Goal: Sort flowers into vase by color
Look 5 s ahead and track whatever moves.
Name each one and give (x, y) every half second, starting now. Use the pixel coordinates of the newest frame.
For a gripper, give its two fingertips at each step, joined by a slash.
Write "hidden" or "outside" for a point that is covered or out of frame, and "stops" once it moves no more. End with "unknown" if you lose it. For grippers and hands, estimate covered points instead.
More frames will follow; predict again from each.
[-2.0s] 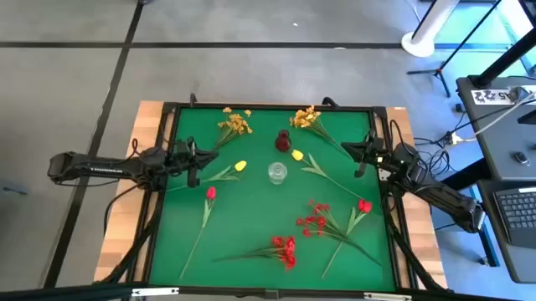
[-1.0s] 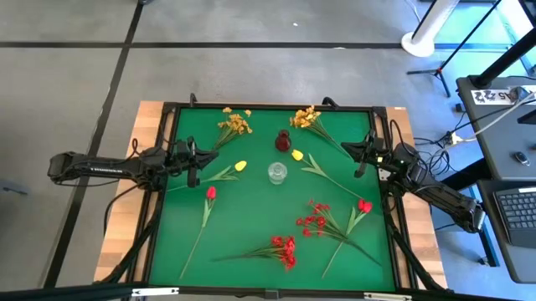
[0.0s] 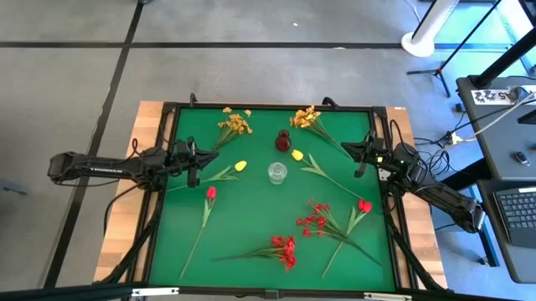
robot's right gripper: (341, 145)/(341, 145) (341, 145)/(341, 145) (341, 145)/(341, 145) (341, 145)/(341, 145) (343, 141)/(343, 141) (346, 136)/(346, 136) (338, 133)/(339, 132) (327, 133)/(334, 127) (322, 134)/(330, 128) (322, 134)/(330, 127) (322, 139)/(330, 132)

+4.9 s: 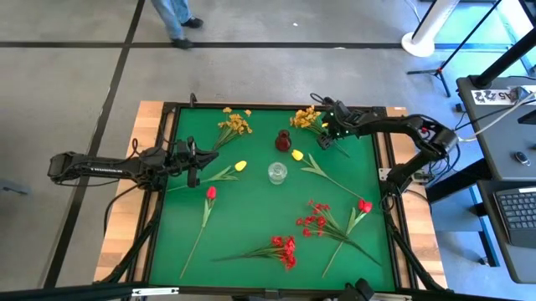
yellow flower bunch: (313, 125) (313, 123) (308, 111) (302, 100) (297, 114) (289, 102) (280, 98) (276, 99) (273, 104) (270, 108) (267, 112)
robot's right gripper: (322, 138)/(330, 132) (323, 136)/(327, 133) (321, 124)/(322, 124) (307, 116)/(307, 116) (293, 132)/(293, 131) (287, 115)/(288, 114) (279, 110)/(280, 109) (278, 114)/(279, 112) (277, 116)/(278, 114) (275, 121)/(280, 114) (284, 127)/(291, 116)

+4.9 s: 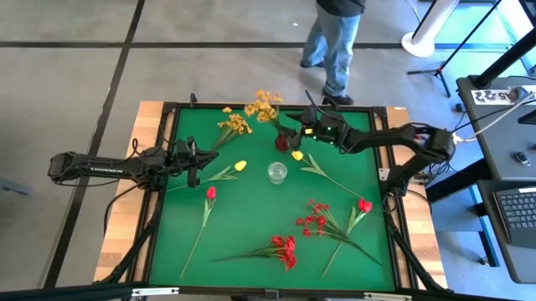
yellow tulip: (317, 170) (317, 170) (317, 170) (317, 170) (314, 165) (304, 141) (294, 117) (285, 104) (279, 107) (274, 110) (273, 110)
robot's right gripper: (280, 126)/(287, 115) (301, 157)/(306, 146) (321, 175)/(326, 163) (323, 180)/(329, 169) (323, 174)/(323, 173) (310, 148)/(310, 147) (294, 121)/(294, 121) (285, 107)/(285, 107) (280, 114)/(281, 112) (281, 122)/(286, 112) (296, 132)/(299, 120)

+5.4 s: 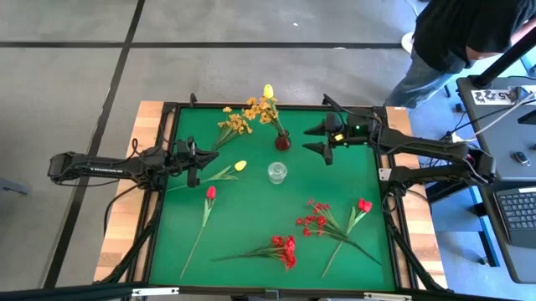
yellow flower bunch: (230, 130) (230, 130) (230, 130) (229, 129) (225, 123) (214, 99) (238, 99) (262, 99) (285, 107) stops
robot's left gripper: (218, 155)/(218, 155) (216, 133)/(218, 136) (214, 139)/(222, 145) (214, 142)/(221, 147) (215, 139)/(215, 139) (211, 118)/(212, 118) (227, 117)/(227, 117) (267, 122)/(267, 122) (283, 127)/(283, 128) stops
robot's right gripper: (303, 145)/(304, 134) (305, 149)/(306, 135) (308, 149)/(309, 135) (309, 151)/(309, 137) (309, 151)/(309, 138) (309, 149)/(309, 135) (307, 135)/(307, 120) (292, 133)/(292, 119) (281, 131)/(282, 118) (280, 138)/(280, 126) (280, 141)/(280, 128)

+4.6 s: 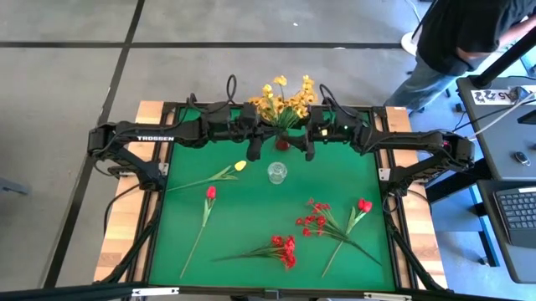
yellow flower bunch: (289, 110) (287, 109) (285, 109) (289, 110) (301, 105) (301, 106) (311, 108) (306, 114) (300, 121) (298, 125) (299, 127)
robot's left gripper: (283, 127)/(283, 127) (282, 125)/(282, 125) (283, 126)/(283, 127) (286, 128)/(286, 128) (274, 120)/(275, 127) (248, 113)/(250, 121) (239, 132)/(242, 139) (234, 142)/(237, 148) (234, 143)/(237, 149) (230, 147)/(234, 153) (217, 162)/(220, 167)
robot's right gripper: (280, 140)/(280, 127) (280, 139)/(280, 126) (280, 136)/(280, 124) (280, 131)/(280, 130) (285, 126)/(285, 125) (291, 119)/(291, 118) (297, 120)/(297, 119) (290, 121)/(290, 121) (288, 127)/(289, 124) (287, 132)/(292, 121) (301, 143)/(306, 128)

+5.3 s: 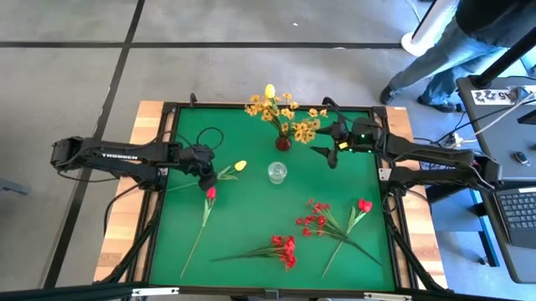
yellow tulip: (218, 176) (218, 176) (219, 167) (239, 135) (253, 123) (260, 116) (265, 110) (270, 104) (276, 104) (282, 106) (286, 107)
robot's left gripper: (214, 171)/(217, 176) (205, 180)/(209, 185) (213, 174)/(213, 174) (231, 145)/(231, 146) (244, 137)/(244, 137) (278, 122)/(278, 122) (288, 112)/(288, 112) (271, 112)/(271, 112) (283, 116)/(283, 116) (284, 115)/(284, 115) (285, 120)/(285, 120)
robot's right gripper: (311, 147)/(315, 132) (314, 145)/(319, 130) (315, 146)/(319, 130) (323, 143)/(327, 126) (329, 141)/(329, 123) (328, 141)/(326, 121) (326, 145)/(323, 126) stops

